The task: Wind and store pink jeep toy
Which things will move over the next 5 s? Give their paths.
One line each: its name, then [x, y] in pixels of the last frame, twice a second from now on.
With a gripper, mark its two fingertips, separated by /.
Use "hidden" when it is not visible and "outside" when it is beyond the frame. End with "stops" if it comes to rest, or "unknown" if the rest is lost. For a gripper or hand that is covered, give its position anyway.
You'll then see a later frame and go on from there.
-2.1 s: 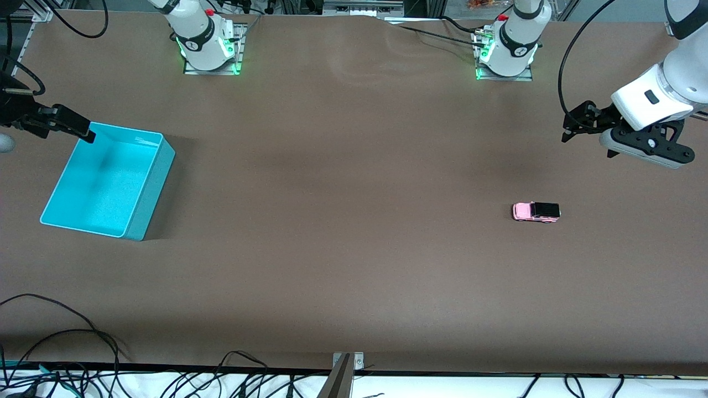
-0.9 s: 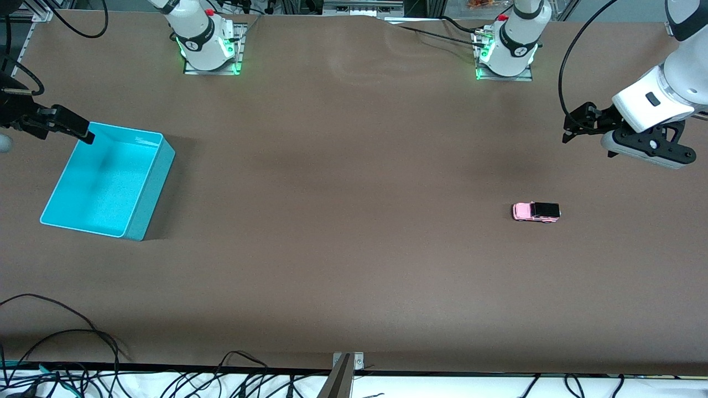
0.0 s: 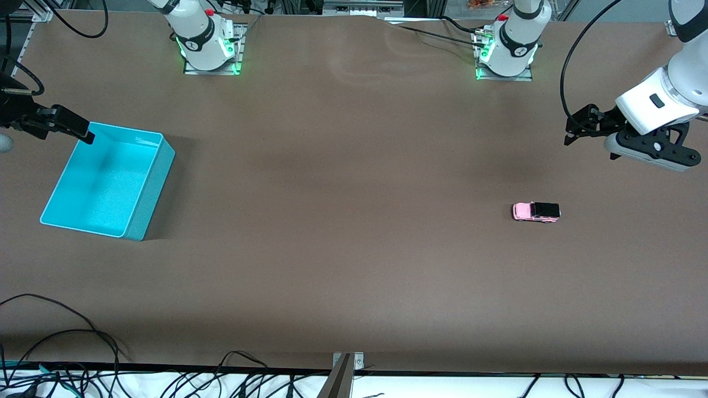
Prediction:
robot's left gripper: [568, 141]/[610, 154] [568, 142]/[610, 153] [567, 139]/[608, 150] [568, 140]/[609, 151] [570, 140]/[609, 159] [582, 149]/[613, 176] [575, 179]/[594, 209] [559, 195]/[570, 224] [549, 198]/[553, 227] [543, 198]/[544, 227] [538, 205]/[538, 220]

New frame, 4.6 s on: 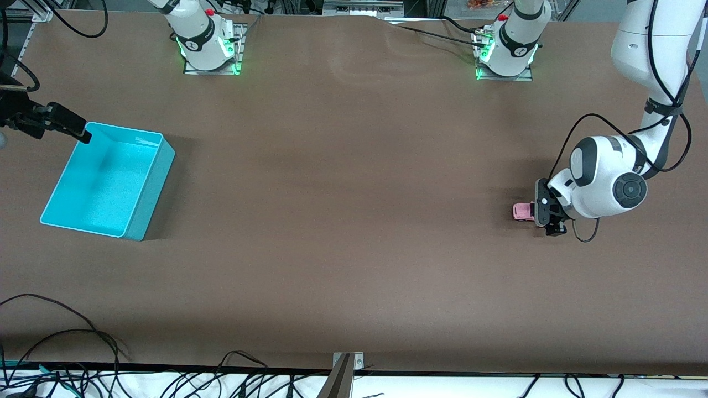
pink toy jeep: [537, 211] [546, 212] [555, 212] [564, 212] [591, 211] [617, 209] [629, 207] [633, 206] [610, 206] [526, 207] [434, 209]
robot's left gripper: [542, 198]/[542, 226] [538, 205]/[538, 220] [540, 205]/[540, 220] [564, 205]/[566, 220] [600, 204]/[602, 219] [620, 203]/[622, 218] [634, 201]/[636, 216] [636, 193]/[639, 217] [655, 189]/[658, 219] [661, 189]/[670, 223] [645, 176]/[658, 211]

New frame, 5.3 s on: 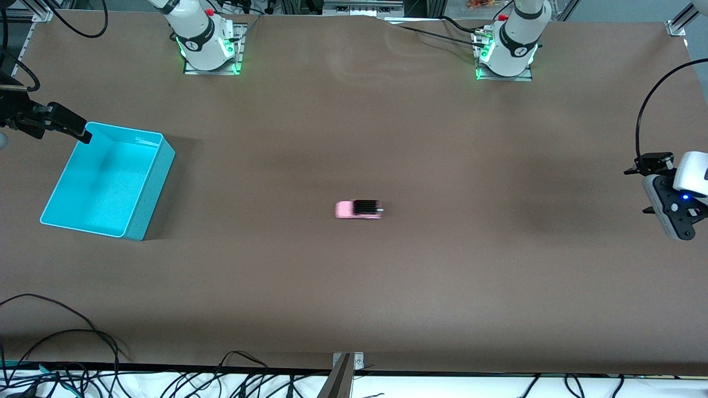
pink toy jeep: [360, 209] [216, 207] [175, 207] stops
robot's left gripper: [629, 173]/[646, 208] [612, 167]/[629, 204] [607, 164]/[627, 200] [606, 177]/[645, 204] [592, 150]/[634, 158] [589, 141]/[631, 148] [592, 142]/[634, 148] [598, 143]/[640, 148] [596, 144]/[640, 151] [594, 148]/[638, 155] [594, 149]/[638, 156]
robot's right gripper: [43, 133]/[85, 137] [43, 133]/[85, 137] [43, 133]/[85, 137] [43, 133]/[85, 137] [51, 133]/[93, 137] [56, 136]/[98, 140] [60, 138]/[101, 142] [82, 151]/[120, 155] [114, 167]/[147, 171] [138, 175]/[168, 178] [150, 174]/[178, 181]

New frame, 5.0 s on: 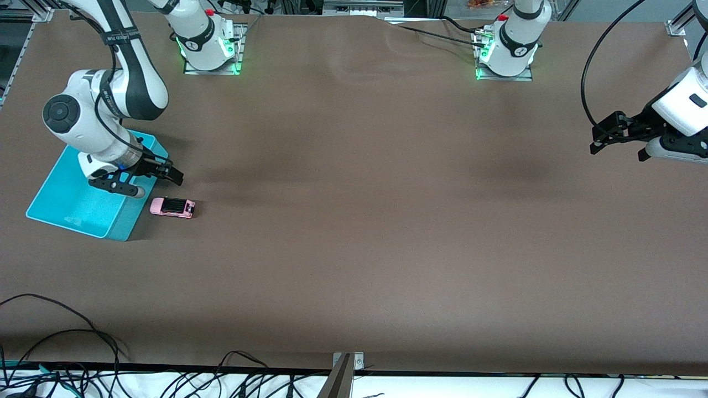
pink toy jeep: [173, 207] [173, 207] [173, 207] [173, 207] [174, 206] [174, 205] [175, 203] [161, 191] [129, 176] [104, 170] [105, 170]
robot's right gripper: [150, 174]/[178, 181] [159, 175]/[177, 193] [167, 183]/[169, 208] [167, 189]/[159, 214] [172, 187]/[168, 213] [173, 195]/[171, 209] [178, 197]/[176, 211] [162, 182]/[169, 196] [122, 168]/[136, 179] [84, 160]/[101, 168] [100, 165]/[116, 171]

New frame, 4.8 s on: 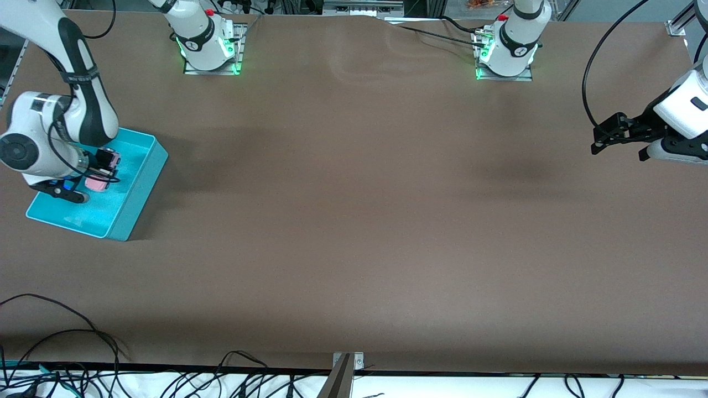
pink toy jeep: [103, 170] [108, 170] [112, 169] [117, 168] stops
robot's right gripper: [94, 163]/[111, 170] [101, 165]/[117, 171] [106, 161]/[124, 167] [104, 156]/[135, 165] [93, 154]/[127, 164] [113, 156]/[147, 167] [97, 148]/[131, 161] [69, 140]/[104, 150] [69, 141]/[108, 147] stops

